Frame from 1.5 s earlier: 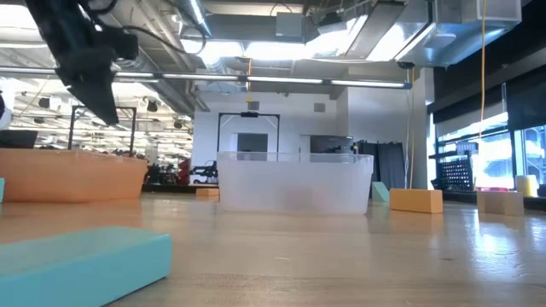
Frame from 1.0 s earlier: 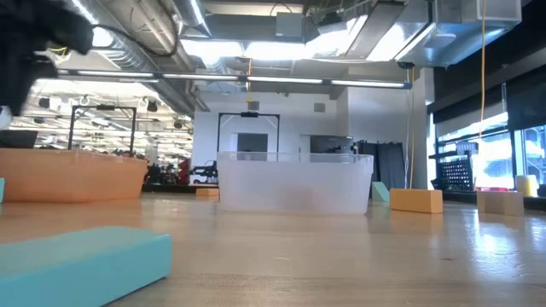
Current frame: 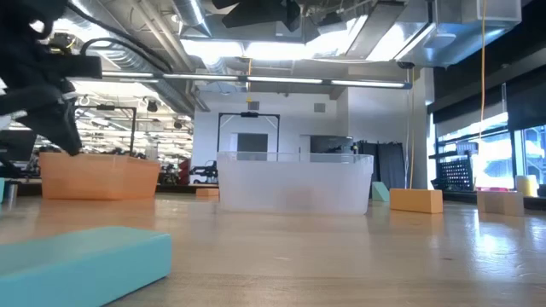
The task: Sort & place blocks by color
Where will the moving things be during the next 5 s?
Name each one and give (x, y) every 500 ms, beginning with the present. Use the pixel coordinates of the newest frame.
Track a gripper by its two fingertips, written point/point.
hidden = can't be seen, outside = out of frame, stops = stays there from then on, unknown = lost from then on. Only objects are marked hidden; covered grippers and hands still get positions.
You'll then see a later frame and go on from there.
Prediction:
orange plastic bin: (100, 176) (101, 176) (103, 176) (104, 177) (104, 177) (110, 177) (113, 177) (124, 177) (138, 177) stops
robot's left gripper: (80, 146)/(78, 151) (110, 120)/(112, 124) (109, 45)/(107, 40) (99, 25)/(96, 14) (93, 26)/(90, 15) (90, 29)/(86, 19) (88, 30)/(85, 21) (88, 30)/(85, 21) (89, 30)/(85, 21) (89, 30)/(85, 21) (84, 63)/(89, 58)
robot's right gripper: (216, 5)/(225, 23) (215, 3)/(223, 21) (165, 37)/(177, 50) (83, 95)/(101, 102) (98, 155)/(115, 158) (118, 156)/(132, 160) (90, 160)/(105, 164) (130, 162)/(144, 165) (133, 156)/(146, 160) (104, 140)/(117, 144) (106, 71)/(112, 83)

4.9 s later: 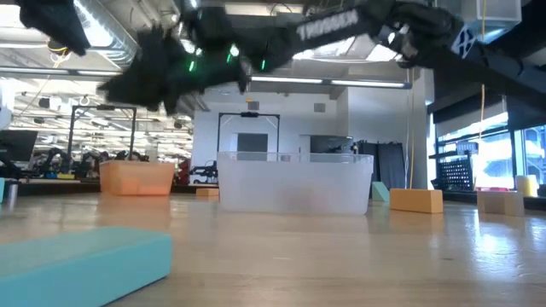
orange plastic bin: (137, 177) (137, 177) (137, 177) (138, 177) (140, 177) (152, 178) (161, 175) stops
robot's left gripper: (86, 53)/(89, 47) (84, 101)/(93, 102) (80, 134)/(88, 138) (95, 157)/(95, 157) (109, 169)/(109, 169) (137, 168)/(137, 168) (150, 164)/(150, 164) (144, 138)/(144, 138) (101, 103)/(101, 103) (29, 109)/(29, 109) (50, 94)/(50, 94)
robot's right gripper: (99, 88)/(107, 98) outside outside outside outside outside outside outside outside outside (293, 41)/(302, 48)

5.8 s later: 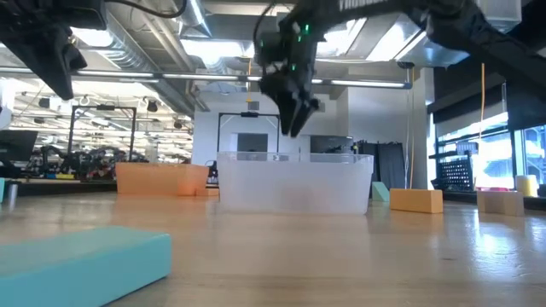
robot's left gripper: (69, 95)/(69, 95) (82, 96)/(82, 96) (94, 97)/(94, 97) (100, 99)/(100, 99) stops
robot's right gripper: (284, 135)/(292, 138) (289, 162)/(295, 165) (291, 172)/(295, 174) (291, 175)/(295, 177) (295, 186)/(299, 188) (296, 189)/(300, 190) (297, 189)/(299, 190) (303, 189)/(305, 190) (307, 187)/(308, 188) (311, 165)/(312, 167) (294, 118)/(292, 125)

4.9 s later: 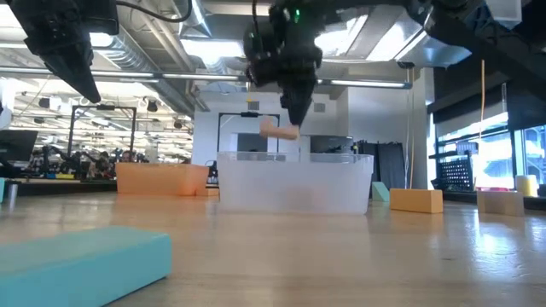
natural wood block: (280, 130) (273, 149) (267, 166) (258, 180) (248, 198) stops
robot's left gripper: (99, 99)/(99, 99) (98, 100)/(98, 100) (95, 100)/(95, 100) (92, 100)/(92, 100) (84, 102)/(84, 102) (39, 115)/(39, 115) (18, 129)/(18, 129) (5, 127)/(5, 127) (7, 126)/(7, 126) (3, 127)/(3, 127) outside
robot's right gripper: (296, 123)/(295, 130) (297, 130)/(293, 136) (287, 166)/(285, 170) (281, 170)/(279, 173) (288, 164)/(284, 171) (270, 61)/(265, 79) (279, 2)/(270, 27) (307, 3)/(297, 29) (318, 24)/(307, 49) stops

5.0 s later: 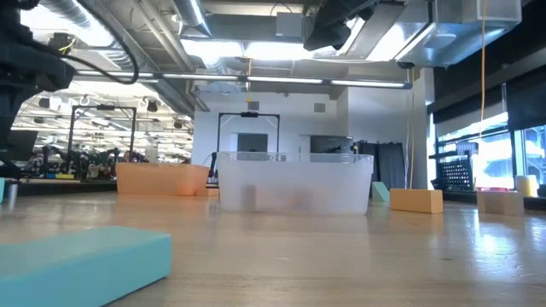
teal block: (1, 190) (1, 190) (10, 191) (15, 192) (16, 192) (17, 192) (18, 182) (21, 157) hidden hidden hidden
robot's left gripper: outside outside outside/(8, 175) outside/(12, 159) outside outside outside outside/(0, 192) outside outside outside

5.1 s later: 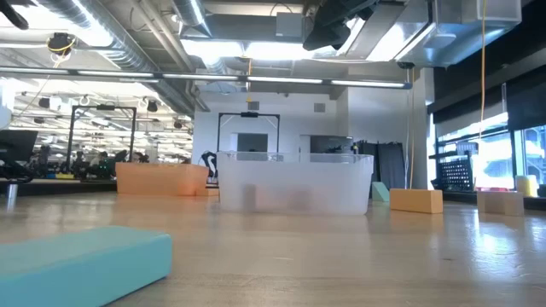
orange block: (416, 200) (416, 200) (416, 200) (416, 200) (416, 200) (416, 200) (416, 200) (407, 200) (384, 158) (292, 77) (264, 36)
robot's left gripper: outside outside outside (38, 91)/(8, 78) (45, 93)/(19, 80) (45, 93)/(18, 80) (45, 93)/(18, 80) (45, 92)/(18, 79) (53, 91)/(25, 80) (116, 56)/(87, 57) outside
robot's right gripper: (317, 24)/(305, 48) (314, 21)/(303, 46) (317, 22)/(314, 53) (355, 97)/(378, 105) (396, 154)/(419, 148) (405, 170)/(425, 163) (419, 212)/(437, 204) (414, 215)/(423, 212) (390, 168)/(398, 166) (293, 76)/(300, 92) (266, 24)/(269, 48)

